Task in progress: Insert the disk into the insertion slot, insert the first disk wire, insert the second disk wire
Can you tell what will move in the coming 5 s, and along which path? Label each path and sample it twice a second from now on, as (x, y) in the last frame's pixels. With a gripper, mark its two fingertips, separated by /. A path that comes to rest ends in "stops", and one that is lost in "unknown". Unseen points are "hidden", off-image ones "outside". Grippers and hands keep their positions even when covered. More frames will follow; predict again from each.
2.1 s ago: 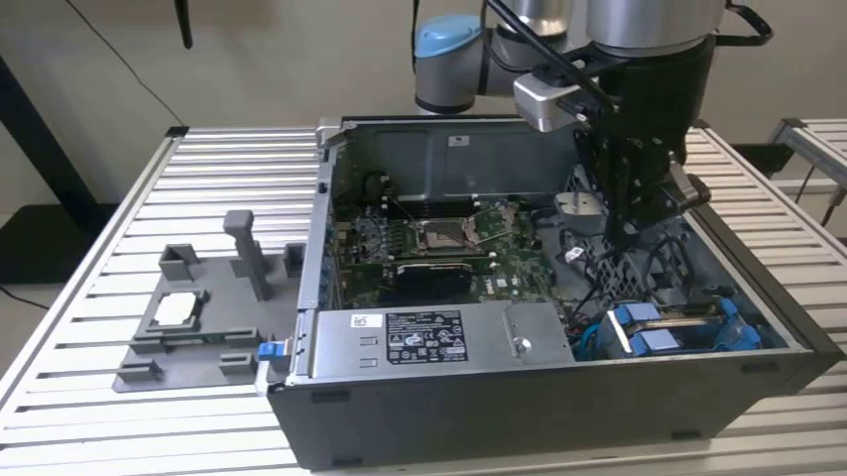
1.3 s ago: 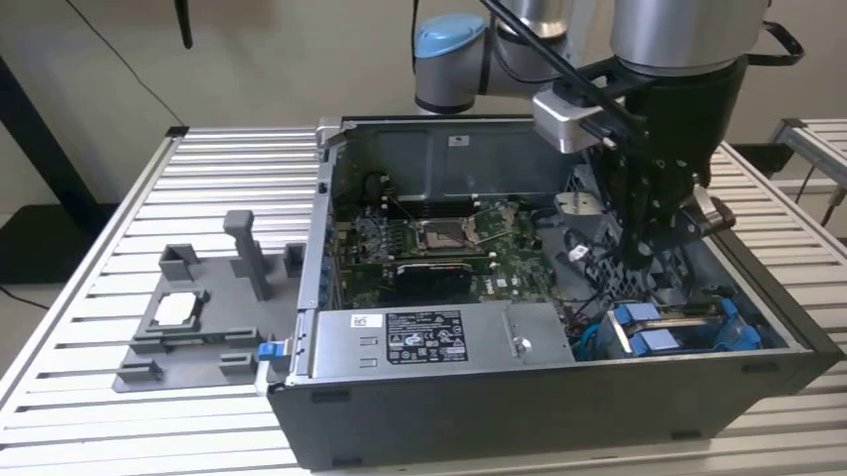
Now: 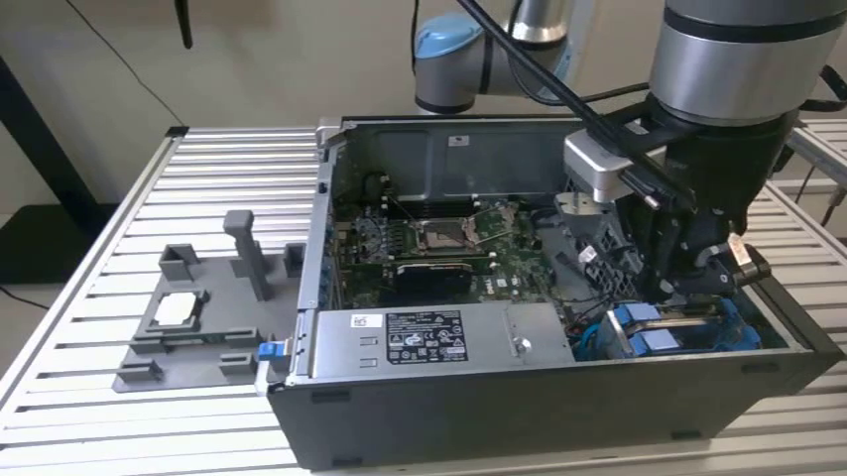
black disk wire with white tag: (601, 270) (603, 269) (606, 268) (613, 267) (617, 265) (621, 264) (620, 265) (620, 265) stops
gripper: (652, 293)/(656, 299) (653, 295)/(658, 300) (660, 296)/(664, 301) (669, 299)/(674, 305) (679, 303)/(684, 309) (684, 305)/(690, 310) (684, 305)/(688, 310) (683, 305)/(688, 310) (682, 305)/(687, 310) (678, 301)/(683, 307) (672, 290)/(676, 296)

